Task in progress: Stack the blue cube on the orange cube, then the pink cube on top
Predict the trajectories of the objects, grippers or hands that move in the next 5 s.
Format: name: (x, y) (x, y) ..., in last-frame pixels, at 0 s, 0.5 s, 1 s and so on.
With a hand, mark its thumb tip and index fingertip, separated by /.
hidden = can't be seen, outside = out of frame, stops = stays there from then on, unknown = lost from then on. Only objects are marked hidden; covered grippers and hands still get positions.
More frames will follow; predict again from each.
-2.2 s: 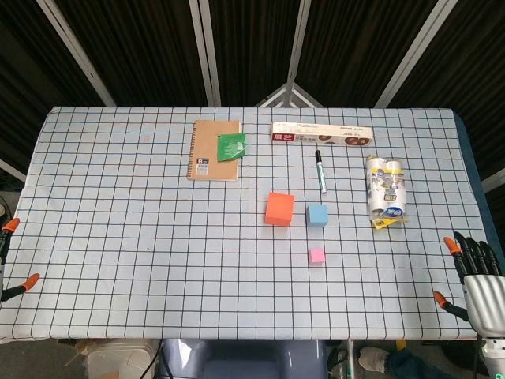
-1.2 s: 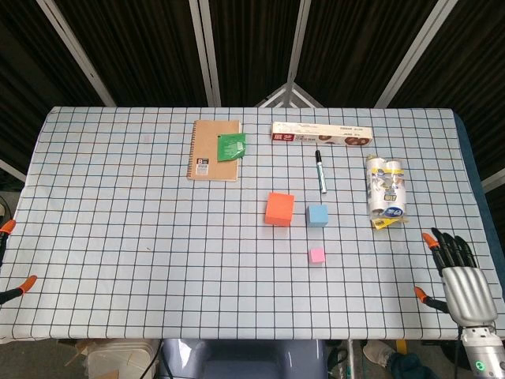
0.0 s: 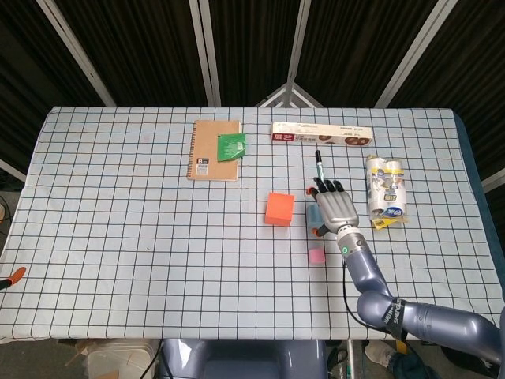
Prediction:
blue cube: (317, 216) (317, 216) (317, 215) (322, 212) (325, 203) (300, 200) (274, 202) (272, 201) (273, 200) (275, 200) (278, 201)
right robot hand: (313, 231)/(308, 192) (316, 229)/(312, 198) (317, 226)/(315, 202) (320, 223)/(319, 200) (320, 216)/(320, 192) (294, 214)/(296, 189) (269, 216)/(270, 191) (267, 214)/(269, 189) (268, 213)/(270, 188) (271, 213)/(273, 188) (274, 213)/(276, 188)

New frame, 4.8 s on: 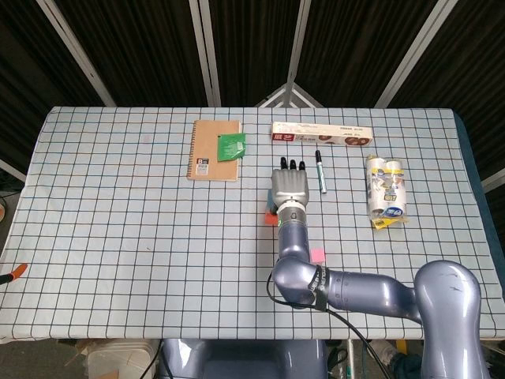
left robot hand: (26, 265)/(2, 208) (24, 265)/(1, 208) (25, 265)/(1, 208) (25, 265)/(1, 208) (25, 265)/(1, 208) (25, 265)/(1, 208) (26, 265)/(2, 208) (26, 265)/(2, 208) (28, 265)/(3, 208) (29, 266)/(3, 208) (34, 266)/(12, 211)
right robot hand: (274, 212)/(275, 188) (275, 213)/(276, 189) (274, 214)/(275, 189) (274, 212)/(276, 188) (276, 212)/(276, 188) (276, 213)/(277, 187) (278, 217)/(277, 183) (277, 222)/(275, 171) (299, 224)/(297, 170) (360, 236)/(359, 182) (361, 280)/(357, 234)

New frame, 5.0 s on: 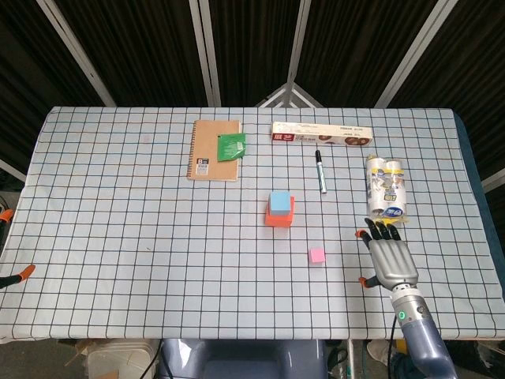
pink cube: (316, 256) (316, 256) (316, 256) (316, 256) (316, 256) (316, 256) (316, 256) (317, 255) (331, 241) (335, 216) (297, 203)
right robot hand: (361, 280)/(357, 234) (340, 280)/(337, 240) (330, 280)/(327, 242) (321, 277)/(317, 244) (318, 275)/(315, 244) (317, 270)/(313, 246) (317, 266)/(315, 248) (318, 263)/(316, 247) (329, 250)/(328, 233) (331, 226)/(333, 206) (295, 215)/(296, 193)

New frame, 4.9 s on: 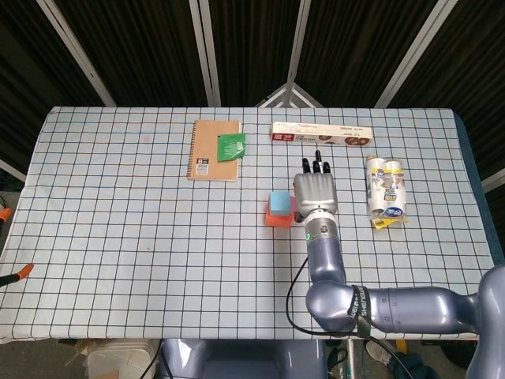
pink cube: (299, 205) (290, 198) (280, 197) stops
right robot hand: (297, 216)/(297, 194) (286, 210)/(288, 189) (276, 208)/(278, 188) (273, 208)/(274, 188) (274, 208)/(276, 188) (276, 208)/(277, 187) (277, 210)/(276, 176) (284, 216)/(280, 167) (316, 223)/(312, 171) (356, 254)/(351, 202) (395, 283)/(397, 235)

